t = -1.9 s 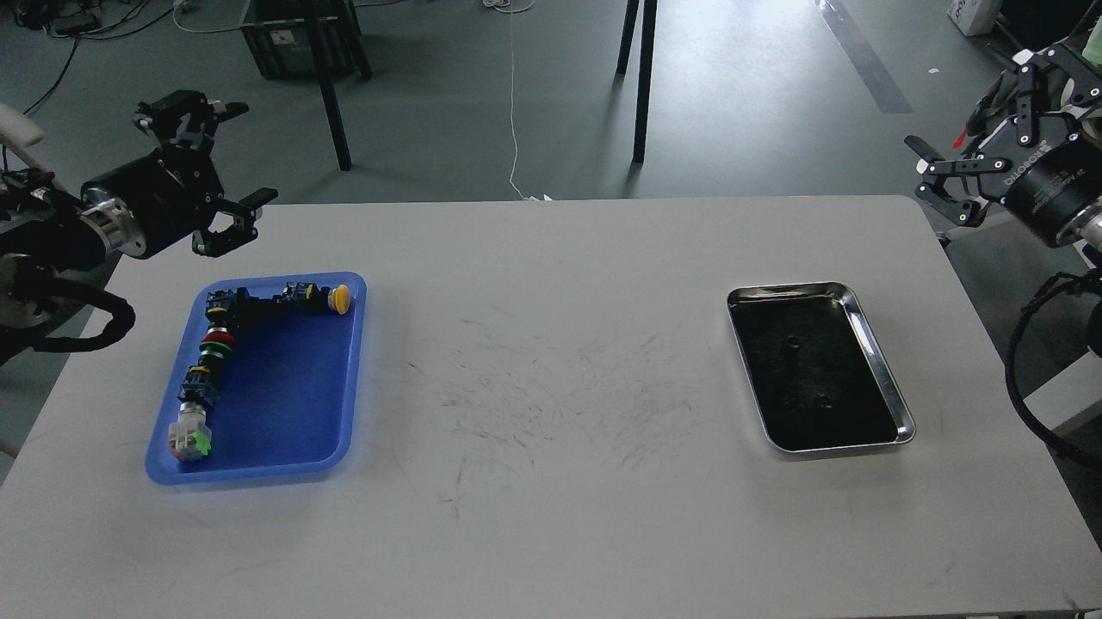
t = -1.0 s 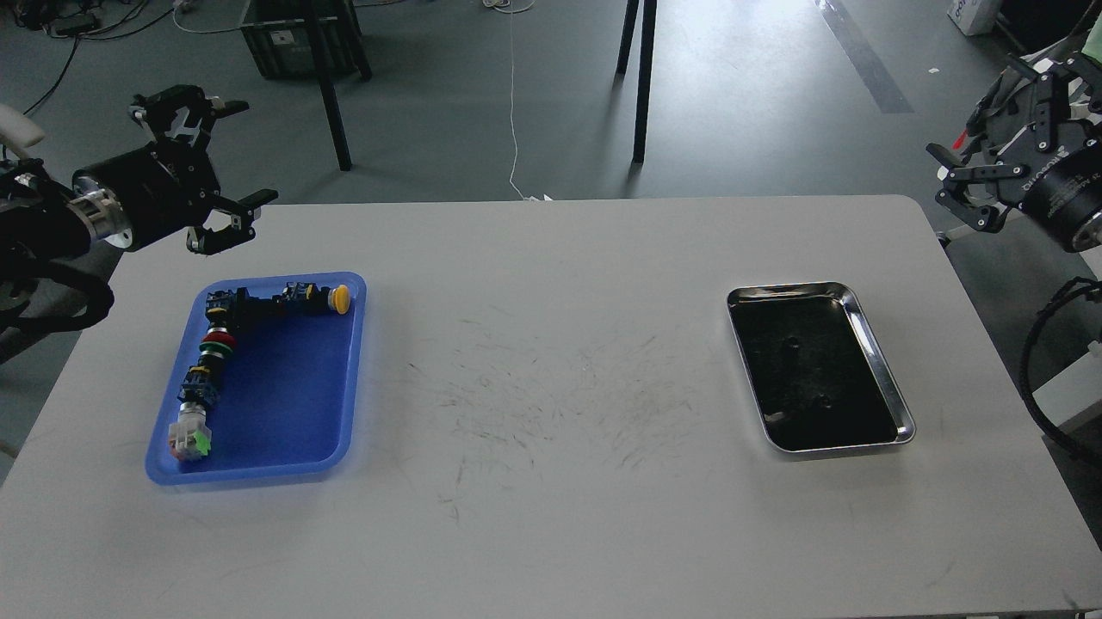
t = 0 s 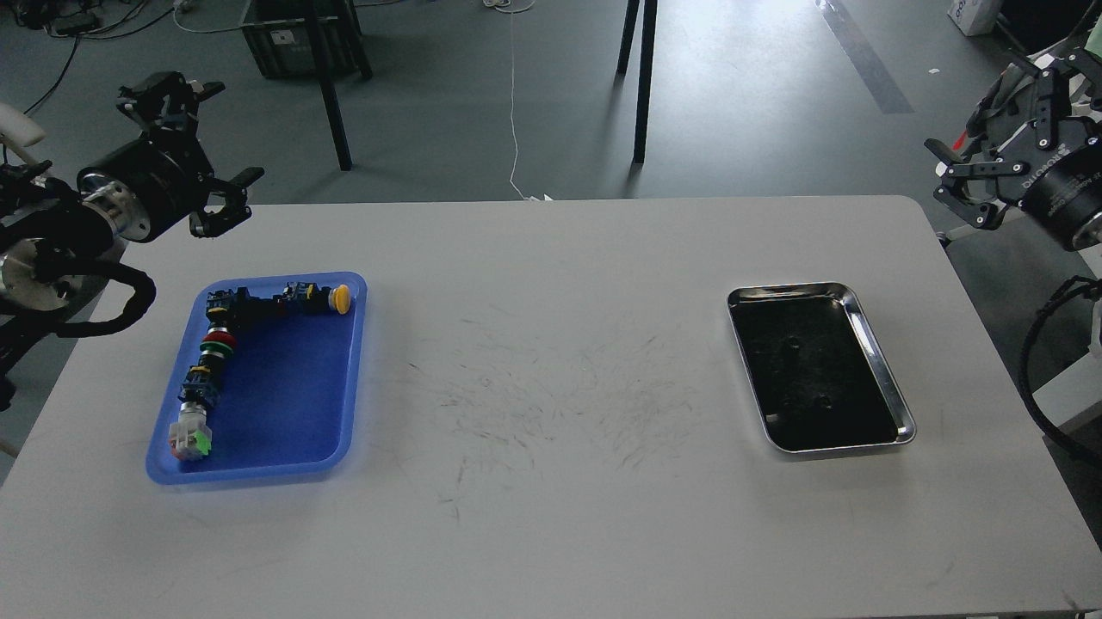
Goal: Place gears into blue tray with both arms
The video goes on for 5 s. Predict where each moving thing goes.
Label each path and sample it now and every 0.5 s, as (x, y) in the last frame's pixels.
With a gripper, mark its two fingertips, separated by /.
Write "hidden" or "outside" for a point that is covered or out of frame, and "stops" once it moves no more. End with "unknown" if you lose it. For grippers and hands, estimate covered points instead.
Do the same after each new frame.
robot's left gripper: (222, 92)/(260, 169) (206, 86)/(246, 163) (183, 56)/(224, 134) (181, 44)/(225, 123) (178, 49)/(228, 126) (227, 65)/(272, 139) (223, 75)/(268, 147) (220, 67)/(265, 139) (208, 61)/(256, 132) (202, 59)/(250, 130) (199, 58)/(248, 130)
robot's right gripper: (1013, 56)/(938, 137) (989, 89)/(927, 170) (983, 116)/(939, 199) (1025, 55)/(956, 136) (1023, 49)/(944, 123) (965, 38)/(891, 107) (948, 41)/(878, 111) (933, 93)/(903, 172) (880, 170)/(908, 222) (819, 259)/(872, 282) (794, 317)/(852, 324)

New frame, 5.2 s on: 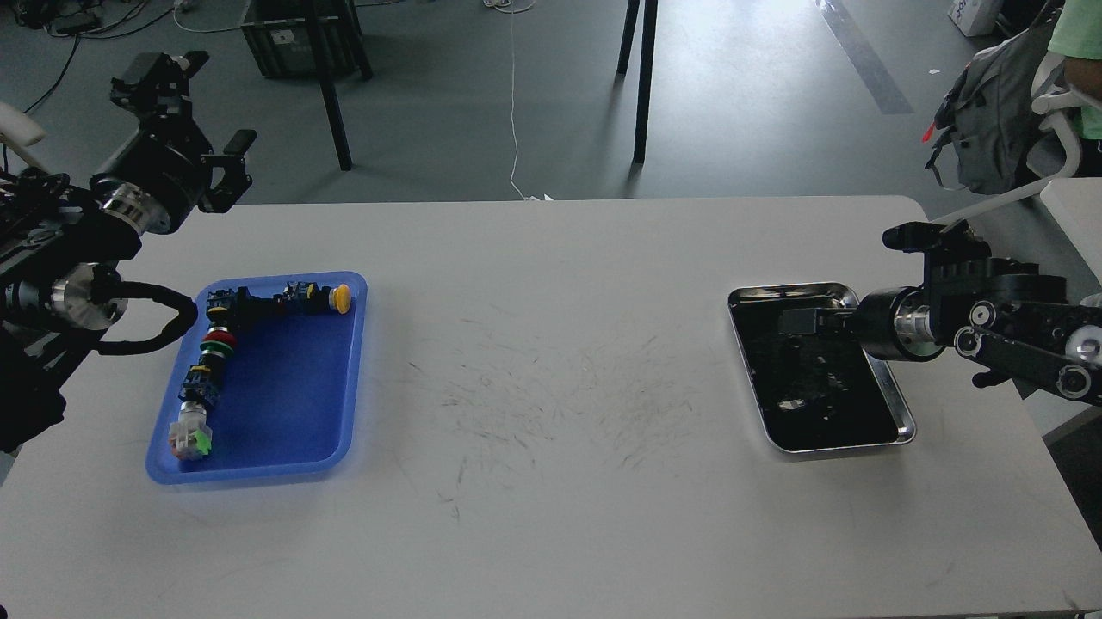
small black gear: (792, 344) (792, 344) (792, 344) (792, 344) (792, 343) (791, 340) (789, 336) (757, 293) (630, 303) (503, 314) (475, 361)
robot's left gripper: (199, 58)/(247, 130) (195, 56)/(244, 128) (195, 55)/(244, 127) (195, 55)/(245, 127) (190, 50)/(241, 122) (190, 53)/(241, 124) (191, 55)/(242, 126) (192, 57)/(242, 128) (151, 44)/(204, 118) (131, 39)/(186, 113) (118, 38)/(174, 113)
robot's right gripper: (782, 326)/(840, 331) (774, 332)/(831, 332) (781, 329)/(839, 324) (776, 337)/(832, 330) (776, 344)/(820, 337) (785, 349)/(809, 345) (795, 350)/(796, 350) (768, 296)/(769, 296) (590, 216)/(591, 216) (479, 281)/(479, 281) (476, 363)/(477, 363)

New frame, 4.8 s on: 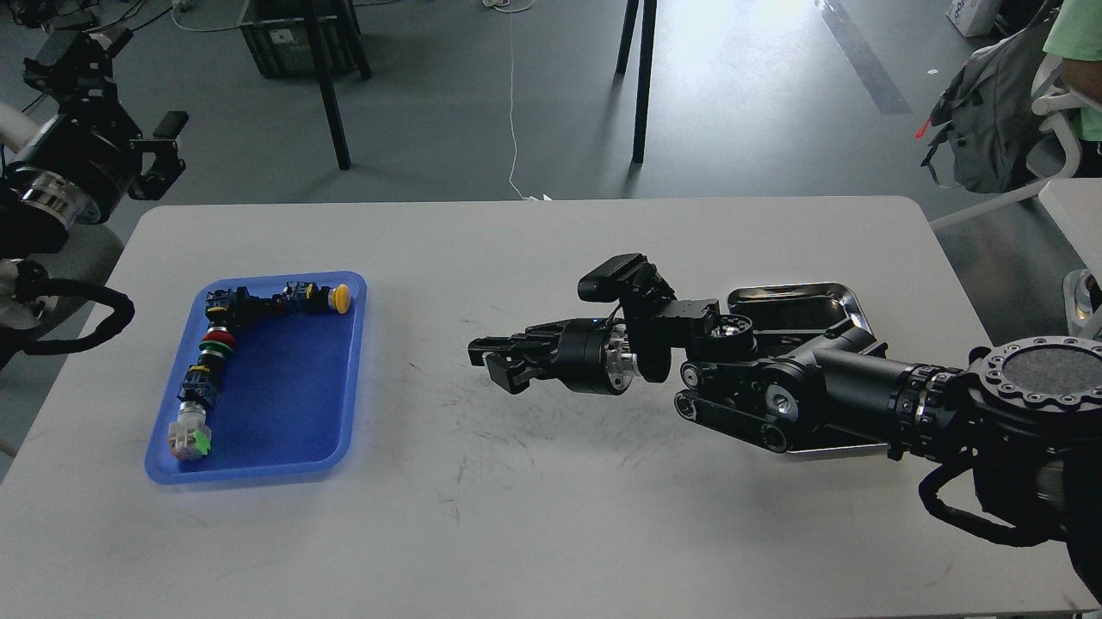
small black gear: (477, 354) (474, 377) (480, 406) (451, 440) (428, 454) (432, 447) stops
robot's left gripper: (122, 36)/(178, 111) (102, 25)/(163, 101) (87, 33)/(147, 107) (98, 49)/(157, 120) (92, 69)/(147, 137) (138, 87)/(177, 154) (162, 66)/(196, 137) (253, 104)/(262, 165) (381, 223)/(355, 232) (418, 327)/(381, 296) (447, 454)/(419, 389)
robot's right gripper: (480, 355)/(480, 354) (476, 374)/(476, 374) (489, 400)/(490, 398) (477, 406)/(502, 383) (466, 338)/(499, 320) (483, 185)/(522, 193) (653, 22)/(673, 65) outside/(821, 29) outside/(933, 58) (968, 17)/(953, 79) (987, 59)/(964, 124)

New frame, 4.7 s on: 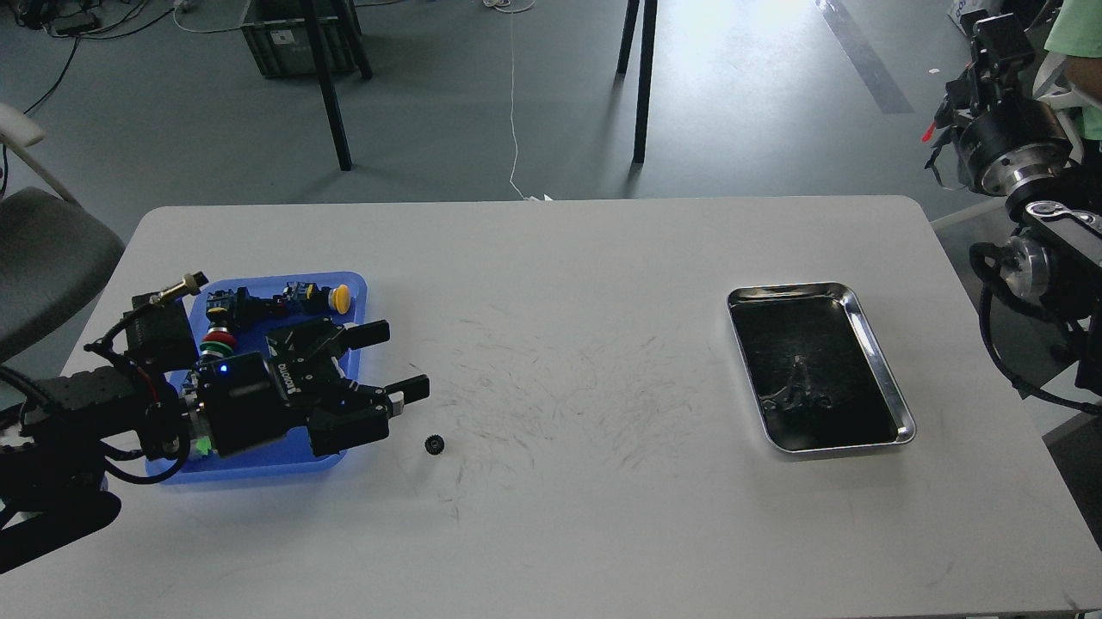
small black gear: (434, 444) (434, 444) (434, 444) (434, 444) (434, 444) (434, 444) (434, 444) (434, 444) (435, 445) (409, 406) (355, 339)
robot's left gripper: (429, 387)/(394, 337) (450, 458)/(422, 393) (457, 468)/(432, 409) (457, 469)/(434, 416) (457, 465)/(435, 417) (450, 466)/(430, 422) (448, 459)/(432, 425) (450, 460)/(438, 434) (445, 449)/(439, 438) (421, 421)/(417, 412) (352, 329)/(346, 321)
robot's right gripper: (973, 18)/(957, 80) (979, 95)/(954, 158) (910, 115)/(886, 174) (885, 111)/(861, 170) (882, 110)/(858, 169) (882, 111)/(858, 170) stops

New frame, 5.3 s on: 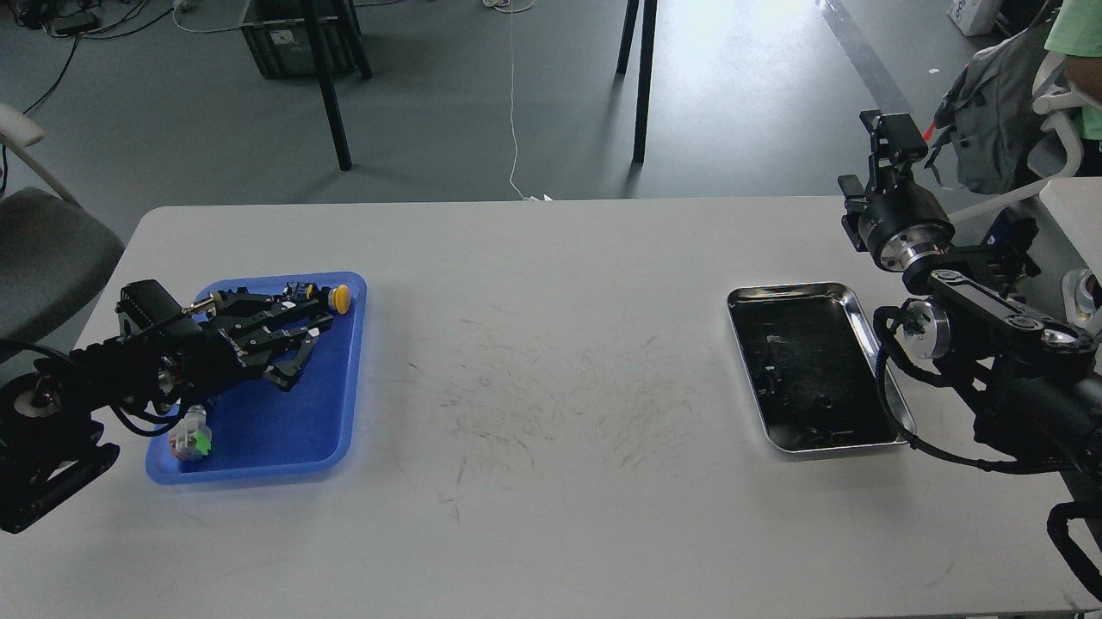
small black gear: (324, 318) (295, 325) (291, 328) (289, 339) (294, 349) stops
robot's left gripper: (328, 320)/(321, 313) (301, 324)/(293, 318) (299, 328)/(287, 319) (298, 334)/(281, 320) (286, 302)/(245, 283) (207, 162)/(159, 183) (195, 126)/(187, 180) (271, 110)/(289, 173) (337, 131)/(353, 192) (330, 135)/(345, 195) (326, 134)/(341, 194)
robot's right gripper: (868, 115)/(846, 174) (867, 117)/(845, 175) (867, 118)/(845, 176) (868, 116)/(846, 175) (871, 113)/(849, 173) (891, 88)/(868, 151) (888, 83)/(878, 147) (884, 164)/(902, 211) (854, 277)/(899, 288) (836, 351)/(886, 338) (817, 392)/(862, 366)

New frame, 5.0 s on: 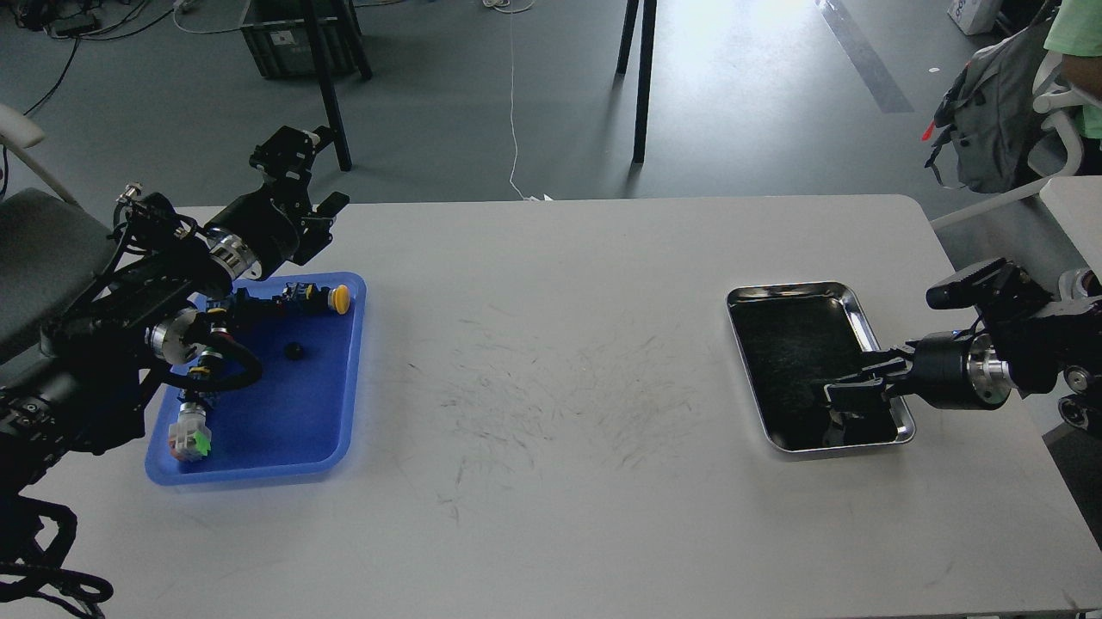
robot's right gripper: (818, 392)/(863, 366) (816, 405)/(857, 373) (807, 413)/(844, 381) (815, 415)/(847, 386) (823, 418)/(852, 389) (824, 415)/(849, 387) (820, 414)/(842, 386) (820, 412)/(841, 387) (817, 413)/(833, 391) (816, 411)/(827, 398) (820, 407)/(823, 403)

